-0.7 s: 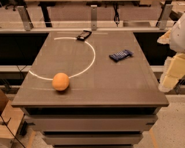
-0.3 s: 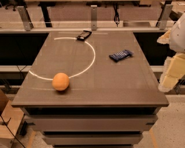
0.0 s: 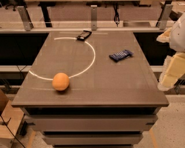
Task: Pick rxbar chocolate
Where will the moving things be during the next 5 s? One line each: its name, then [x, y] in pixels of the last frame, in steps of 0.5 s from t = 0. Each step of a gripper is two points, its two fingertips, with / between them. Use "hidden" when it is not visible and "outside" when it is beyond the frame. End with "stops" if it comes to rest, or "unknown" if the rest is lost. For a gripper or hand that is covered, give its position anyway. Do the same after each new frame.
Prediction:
robot gripper: [161, 88]/[157, 39] [152, 79]/[149, 35] [143, 71]/[141, 30] [135, 65]/[135, 26] [126, 61]/[131, 23] [113, 53]/[123, 21] [104, 50]/[116, 22] [99, 47]/[112, 23] [97, 47]/[111, 23] [92, 45]/[107, 23] [88, 45]/[103, 25]

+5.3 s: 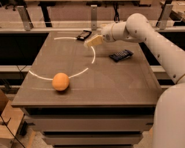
black chocolate rxbar: [84, 35] [84, 35] [84, 35] [84, 35] [84, 35] [84, 35] [84, 35] [83, 35] [82, 36] [82, 35] [81, 29]
robot gripper: [85, 45]/[101, 26] [82, 45]/[97, 28] [78, 44]/[93, 29] [76, 43]/[90, 30] [74, 42]/[88, 31] [73, 40]/[87, 32] [73, 40]/[86, 32] [75, 39]/[84, 33] [77, 37]/[81, 34] [80, 35]/[82, 33] [80, 28]/[81, 26]

